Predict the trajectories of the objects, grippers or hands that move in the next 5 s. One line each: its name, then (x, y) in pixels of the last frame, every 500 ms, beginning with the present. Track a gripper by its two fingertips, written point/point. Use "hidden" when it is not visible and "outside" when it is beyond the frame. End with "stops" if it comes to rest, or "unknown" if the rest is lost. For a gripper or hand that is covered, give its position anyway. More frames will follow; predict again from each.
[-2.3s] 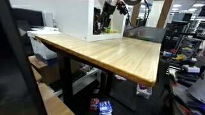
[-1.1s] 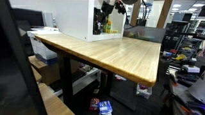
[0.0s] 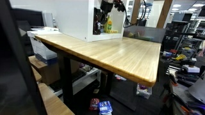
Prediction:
blue tin can: (101, 29) (103, 29) (105, 28) (107, 28) (110, 24) (114, 20) (117, 16) (118, 10) (120, 4) (121, 0) hidden
gripper: (100, 28)/(100, 28) (101, 27)/(101, 27) (105, 27)/(105, 27) (109, 25)/(109, 25) (112, 26)/(112, 26) (113, 21)/(113, 22) (121, 13)/(121, 13) (124, 9)/(124, 9) outside outside outside

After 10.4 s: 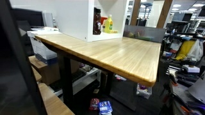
gripper: outside outside outside outside (130, 3)/(133, 2) (131, 9)/(131, 8) (129, 11)/(128, 11) (127, 12)/(125, 12) (123, 14)/(121, 14) (118, 14)/(117, 14) (115, 13)/(115, 13)

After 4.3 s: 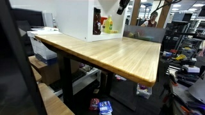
gripper: (120, 14)/(118, 14) (116, 14)/(116, 14) (115, 15)/(115, 15) (115, 15)/(115, 15) (113, 13)/(113, 13) (113, 14)/(113, 14) (114, 14)/(114, 14) (112, 16)/(112, 16) (109, 21)/(109, 21) (108, 27)/(108, 27) (116, 23)/(116, 23)

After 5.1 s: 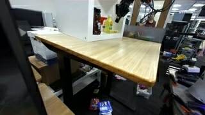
gripper: (117, 22)/(117, 22) (119, 22)/(118, 22) (121, 21)/(117, 21) (124, 21)/(117, 20) (126, 20)/(117, 19) (125, 20)/(117, 20) (122, 22)/(115, 23) (121, 25)/(115, 26) (118, 26)/(113, 28) (115, 29)/(113, 30) (114, 30)/(114, 30)

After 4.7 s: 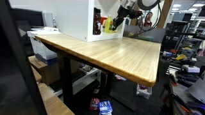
gripper: (114, 30)/(113, 30) (115, 31)/(115, 32) (117, 33)/(117, 33) (116, 30)/(116, 30) (118, 29)/(118, 30) (118, 28)/(119, 30) (116, 26)/(121, 30) (116, 27)/(122, 31) (117, 27)/(123, 32) (117, 28)/(123, 32) (117, 29)/(123, 34)

